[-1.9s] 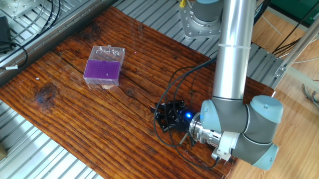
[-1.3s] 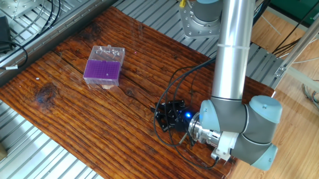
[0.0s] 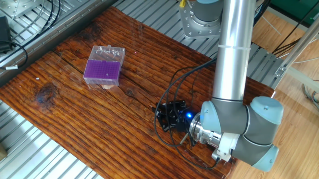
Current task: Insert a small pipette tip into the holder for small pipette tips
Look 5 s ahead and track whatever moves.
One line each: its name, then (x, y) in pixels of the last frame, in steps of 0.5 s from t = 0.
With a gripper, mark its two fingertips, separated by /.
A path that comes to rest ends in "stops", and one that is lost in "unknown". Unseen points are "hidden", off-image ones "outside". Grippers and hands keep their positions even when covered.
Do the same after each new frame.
small clear pipette tip: (152, 105) (152, 105) (152, 105) (152, 105) (152, 105) (151, 104) (150, 102) (149, 101) (148, 101) (148, 100) (148, 98)
gripper: (158, 102)/(153, 107) (157, 102)/(153, 107) (156, 103)/(154, 105) (155, 104)/(155, 104) (155, 103)/(155, 103) (154, 102)/(154, 102) (153, 100)/(153, 100) (151, 97)/(151, 97) (152, 102)/(152, 102) (152, 100)/(152, 101) (151, 98)/(151, 98)

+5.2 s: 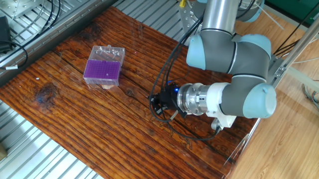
small clear pipette tip: (148, 97) (146, 96) (140, 91) (137, 88) (134, 87) (129, 85) (120, 79) (118, 76) (120, 76) (119, 73) (115, 70)
gripper: (151, 97)/(151, 97) (151, 96)/(151, 96) (147, 92)/(147, 92) (138, 85)/(138, 86) (138, 85)/(138, 85) (132, 84)/(132, 84) (122, 77)/(121, 77) (116, 73)/(116, 74) (122, 74)/(122, 74) (125, 73)/(124, 73) (119, 69)/(119, 69)

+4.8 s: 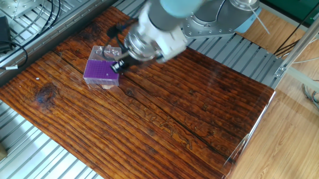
small clear pipette tip: (117, 70) (113, 70) (111, 71) (111, 71) (110, 72) (108, 71) (107, 72) (105, 73) (102, 75) stops
gripper: (122, 71)/(121, 71) (116, 68)/(116, 68) (113, 68)/(112, 68) (112, 68)/(112, 68) (113, 70)/(112, 70) (108, 67)/(107, 67) (108, 69)/(108, 69) (106, 70)/(105, 70) (102, 71)/(102, 71) stops

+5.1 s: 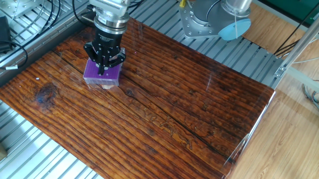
small clear pipette tip: (100, 76) (101, 76) (101, 76) (100, 77) (97, 71) (94, 68) (91, 70) (87, 71) (86, 72) (84, 73) (84, 74)
gripper: (102, 73)/(102, 72) (103, 73)/(103, 73) (104, 75)/(104, 75) (102, 75)/(102, 75) (98, 70)/(98, 70) (95, 64)/(94, 64) (93, 66)/(93, 66) (89, 68)/(88, 68) (86, 69)/(86, 69) stops

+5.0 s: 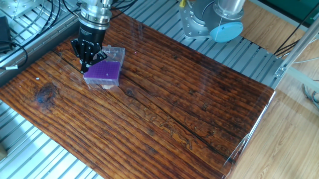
small clear pipette tip: (84, 74) (84, 74) (84, 73) (83, 72) (83, 70) (83, 70) (83, 70) (83, 70) (84, 71) (85, 71) (87, 66)
gripper: (85, 71)/(85, 70) (85, 71)/(85, 71) (85, 71)/(85, 70) (85, 70)/(85, 70) (84, 68)/(84, 68) (85, 67)/(85, 67) (85, 67)/(84, 67) (85, 67)/(84, 67) (85, 68)/(85, 68) (86, 68)/(85, 68) (88, 65)/(88, 65)

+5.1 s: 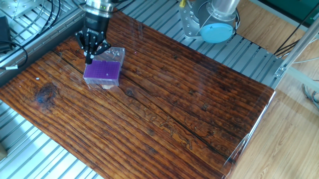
small clear pipette tip: (88, 65) (89, 63) (88, 64) (88, 65) (89, 65) (90, 67) (89, 69) (86, 71) stops
gripper: (89, 63)/(88, 63) (91, 59)/(91, 59) (87, 61)/(87, 61) (87, 62)/(87, 62) (88, 62)/(88, 62) (89, 64)/(89, 64) (87, 67)/(87, 67) (85, 69)/(84, 69) stops

